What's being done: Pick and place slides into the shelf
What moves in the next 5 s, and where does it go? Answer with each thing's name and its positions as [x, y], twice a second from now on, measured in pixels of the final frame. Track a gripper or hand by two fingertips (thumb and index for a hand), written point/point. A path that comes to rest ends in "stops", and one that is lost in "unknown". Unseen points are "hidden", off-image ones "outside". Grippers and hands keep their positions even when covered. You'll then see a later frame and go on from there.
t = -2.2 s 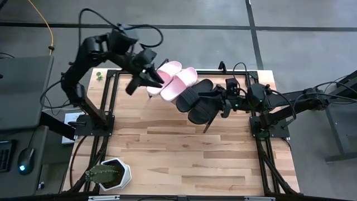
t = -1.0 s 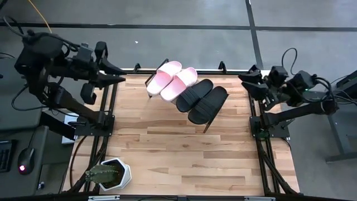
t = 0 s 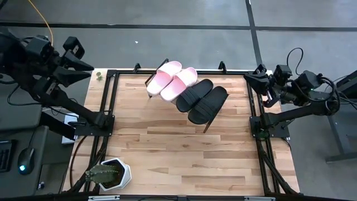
robot's left gripper: [95, 68]/[92, 74] [95, 70]/[94, 72] [96, 72]/[96, 72] [86, 69]/[86, 69] [90, 76]/[90, 76] [98, 84]/[98, 84] [106, 92]/[106, 92] [113, 98]/[113, 98] [123, 104]/[123, 104] [128, 109]/[128, 109] [128, 116]/[128, 116]
robot's right gripper: [243, 76]/[243, 76] [238, 76]/[238, 76] [240, 76]/[240, 76] [257, 75]/[257, 75] [272, 76]/[272, 76] [278, 79]/[278, 79] [265, 88]/[265, 88] [261, 92]/[261, 92] [256, 95]/[256, 95] [254, 96]/[254, 96] [250, 98]/[250, 98]

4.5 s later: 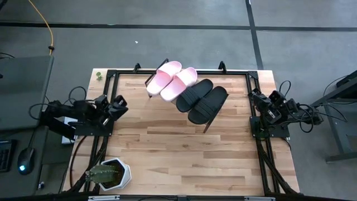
robot's left gripper: [128, 109]/[128, 109] [128, 116]/[128, 116] [131, 118]/[131, 118] [131, 118]/[131, 118] [137, 124]/[137, 124] [139, 127]/[139, 127] stops
robot's right gripper: [254, 96]/[254, 96] [250, 98]/[250, 98] [241, 105]/[241, 105] [236, 109]/[236, 109] [228, 118]/[228, 118] [225, 121]/[225, 121] [224, 121]/[224, 121] [224, 119]/[224, 119] stops

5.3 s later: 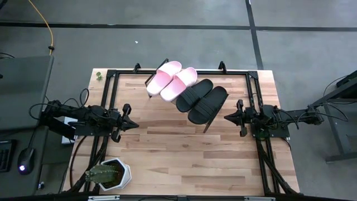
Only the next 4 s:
human hand: outside outside outside outside [4, 181]/[16, 170] [11, 170]/[24, 155] [11, 168]/[20, 154] stops

